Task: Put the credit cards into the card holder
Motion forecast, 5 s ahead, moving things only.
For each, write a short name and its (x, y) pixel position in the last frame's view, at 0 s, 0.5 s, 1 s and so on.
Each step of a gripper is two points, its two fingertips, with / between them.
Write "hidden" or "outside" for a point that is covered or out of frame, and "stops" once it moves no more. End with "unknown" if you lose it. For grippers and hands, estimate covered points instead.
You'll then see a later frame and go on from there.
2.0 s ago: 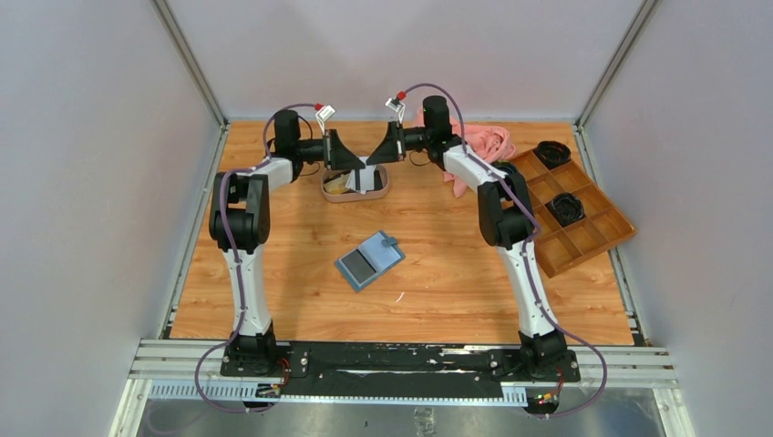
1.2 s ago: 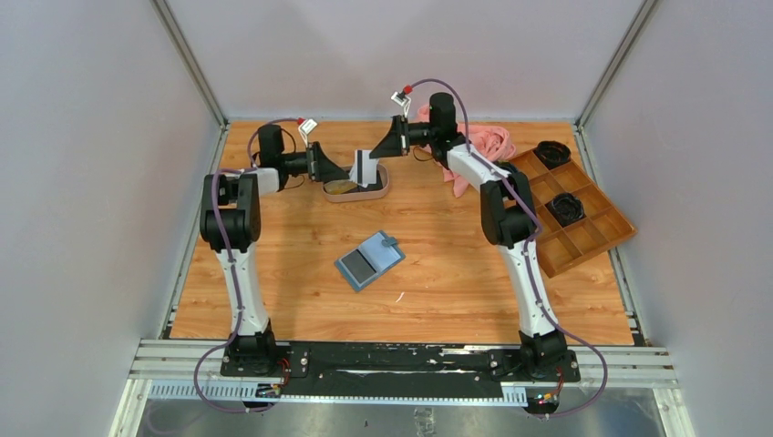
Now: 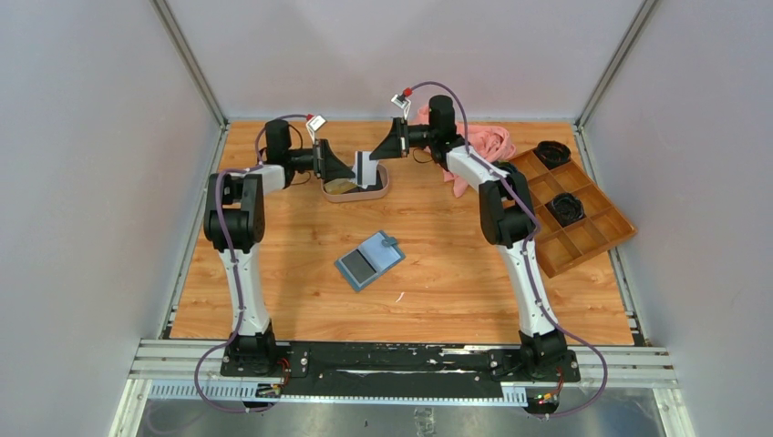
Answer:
white credit card: (365, 169) (365, 168) (363, 165) (359, 164) (357, 165) (353, 165) (356, 178) (376, 228) (376, 226) (386, 217) (394, 235)
robot's left gripper: (355, 174)/(355, 174) (355, 172)/(355, 172) (350, 162)/(350, 162) (350, 161)/(350, 161) (348, 164)/(348, 164) (337, 145)/(337, 145) (349, 180)/(349, 180) (363, 239)/(363, 239) (362, 229)/(362, 229) (375, 222)/(375, 222) (348, 220)/(359, 234)
robot's right gripper: (370, 156)/(370, 156) (370, 156)/(370, 156) (371, 157)/(371, 157) (371, 160)/(372, 159) (370, 164)/(374, 162) (376, 157)/(381, 153) (399, 172)/(402, 160) (417, 236)/(418, 224) (391, 239)/(392, 229) (383, 229)/(383, 229) (392, 245)/(392, 245)

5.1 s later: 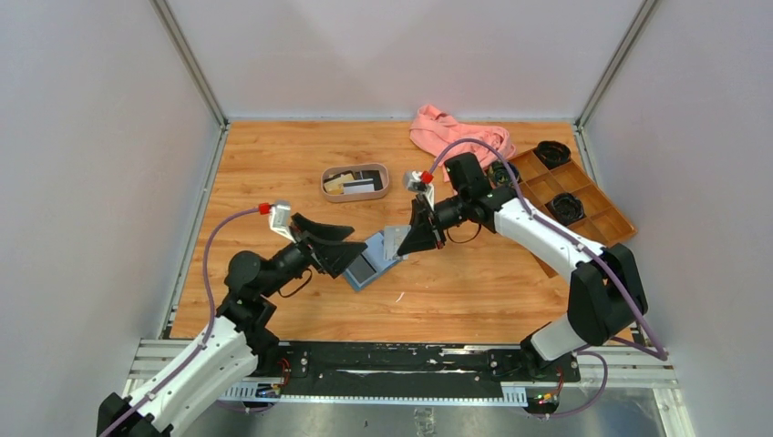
white credit card: (396, 241) (399, 255) (400, 257) (401, 259) (400, 261) (400, 263) (400, 266) (401, 267) (401, 268) (400, 268) (391, 271)
robot's left gripper: (354, 228)/(366, 242) (361, 247)/(373, 262) (362, 248)/(373, 261) (362, 248)/(373, 261) (364, 249)/(374, 263) (369, 253)/(379, 264) (387, 249)/(393, 255) (394, 257)/(397, 260) (389, 263)/(392, 266) (393, 263)/(394, 264) (386, 279)/(386, 279)
robot's right gripper: (397, 252)/(397, 252) (402, 266)/(402, 266) (404, 269)/(404, 269) (404, 270)/(404, 270) (404, 273)/(404, 273) (404, 273)/(404, 273) (403, 276)/(403, 276) (403, 275)/(403, 275) (403, 277)/(403, 277) (403, 277)/(403, 277) (408, 283)/(401, 271)

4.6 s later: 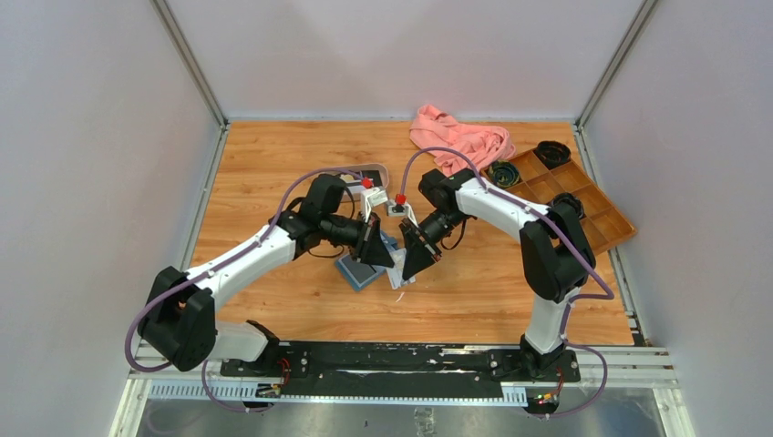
white credit card: (400, 268) (388, 273) (378, 276) stops
robot's left gripper: (394, 264)/(394, 264) (381, 281)/(381, 281) (371, 273)/(371, 273) stops
robot's right gripper: (403, 278)/(402, 277) (411, 279)/(405, 266) (421, 259)/(417, 246) (418, 256)/(416, 243) (417, 255)/(416, 242) (417, 255)/(416, 242) (417, 255)/(416, 242) (416, 256)/(416, 244) stops

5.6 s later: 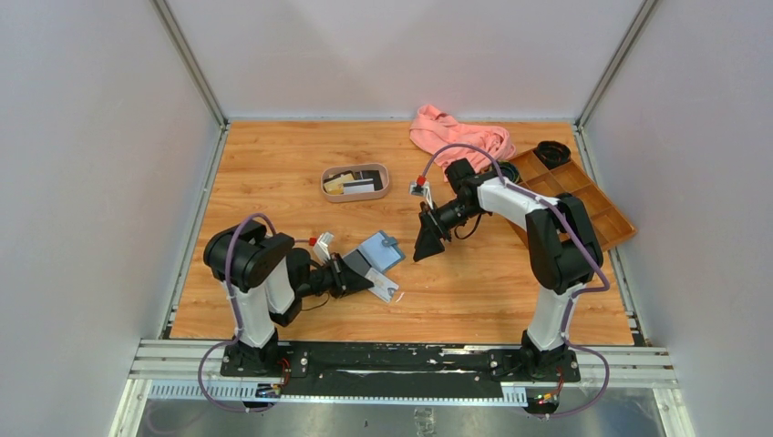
white credit card: (382, 285) (372, 277) (362, 270) (361, 267) (364, 263) (364, 264) (364, 270) (362, 266) (362, 262) (365, 263) (368, 260)
robot's left gripper: (374, 282)/(374, 282) (371, 265)/(371, 265) (354, 260)/(354, 260) (354, 268)/(354, 268) (355, 260)/(355, 260) (356, 262)/(356, 262) (355, 269)/(355, 269) (354, 264)/(354, 264) (352, 262)/(352, 262) (356, 262)/(356, 262) (359, 259)/(359, 259)

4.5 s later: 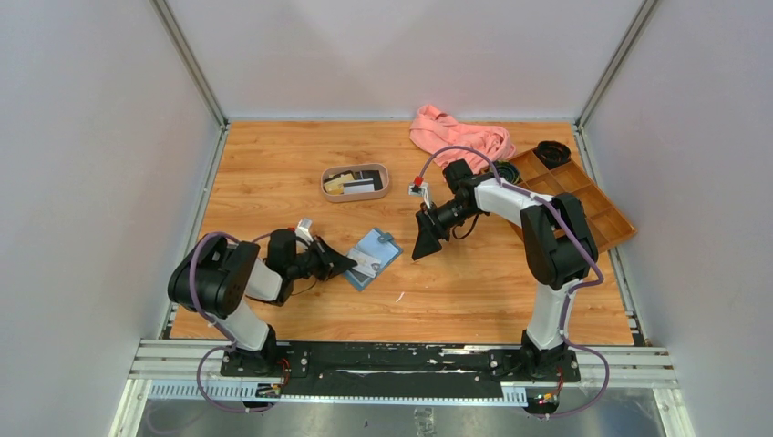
robot's left gripper: (356, 262)/(356, 262) (360, 259)/(360, 259) (362, 256)/(362, 256) (364, 257)/(364, 257) (365, 259)/(365, 259) (366, 261)/(366, 261) (366, 263)/(366, 263) (367, 263)/(367, 263) (368, 261)/(369, 260) (367, 261)/(371, 255) (367, 261)/(372, 253)
robot's right gripper: (413, 257)/(416, 248) (412, 258)/(416, 250) (412, 258)/(416, 250) (412, 259)/(415, 250) (406, 260)/(411, 251) (396, 250)/(403, 245) (392, 250)/(395, 248) (390, 250)/(393, 248) (390, 251)/(393, 249) (390, 253)/(399, 243) (374, 273)/(374, 272)

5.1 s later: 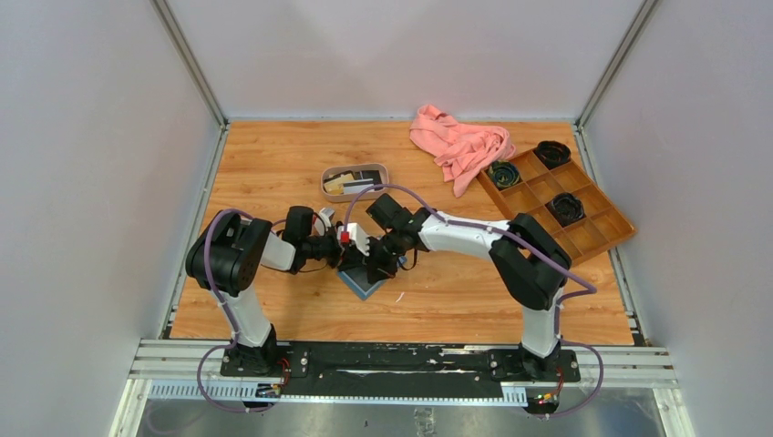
robot's left gripper: (367, 261)/(372, 253) (367, 261)/(372, 253) (367, 261)/(372, 253) (367, 258)/(372, 249) (363, 255)/(368, 247) (326, 225)/(347, 228) (326, 256)/(345, 253) (337, 277)/(350, 273) (336, 282)/(349, 277) (338, 276)/(352, 272) (353, 270)/(364, 267)
robot's right gripper: (369, 281)/(369, 281) (366, 273)/(366, 272) (370, 265)/(370, 264) (375, 260)/(375, 259) (386, 246)/(390, 233) (388, 255)/(393, 244) (389, 255)/(396, 245) (390, 257)/(397, 248) (389, 257)/(393, 252) stops

